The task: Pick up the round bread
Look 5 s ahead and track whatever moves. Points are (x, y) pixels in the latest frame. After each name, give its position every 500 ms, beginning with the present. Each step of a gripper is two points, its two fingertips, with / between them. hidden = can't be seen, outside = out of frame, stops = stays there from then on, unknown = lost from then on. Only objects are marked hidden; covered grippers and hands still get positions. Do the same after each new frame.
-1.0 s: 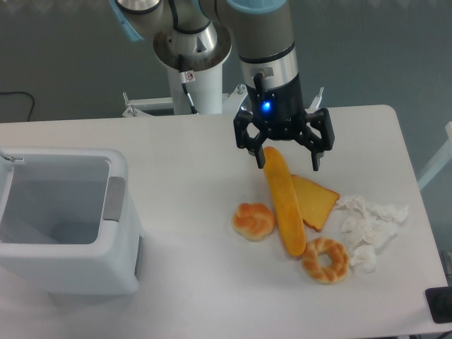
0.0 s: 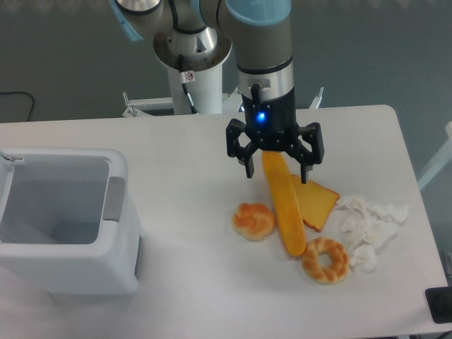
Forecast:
gripper: (299, 182)/(252, 176) (280, 203)/(238, 191) (281, 215)/(250, 191) (284, 222)/(259, 193) (274, 220)/(252, 191) (273, 242)/(251, 212) (269, 238)/(248, 208) (268, 237)/(247, 207) (264, 233)/(250, 213) (259, 227)/(254, 221) (259, 228)/(259, 228)

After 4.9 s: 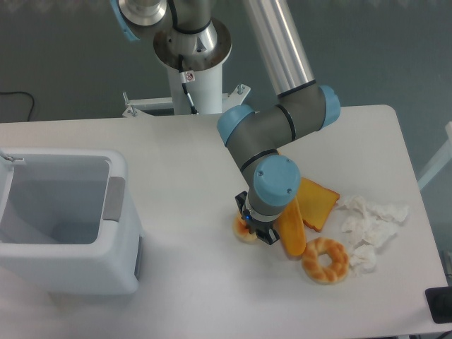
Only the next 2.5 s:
round knotted bread roll: (251, 225) (252, 218) (243, 183) (237, 166) (233, 156) (232, 155)
gripper: (257, 227)/(257, 227) (261, 221)/(261, 221) (251, 182)/(251, 182) (243, 160)/(243, 160) stops

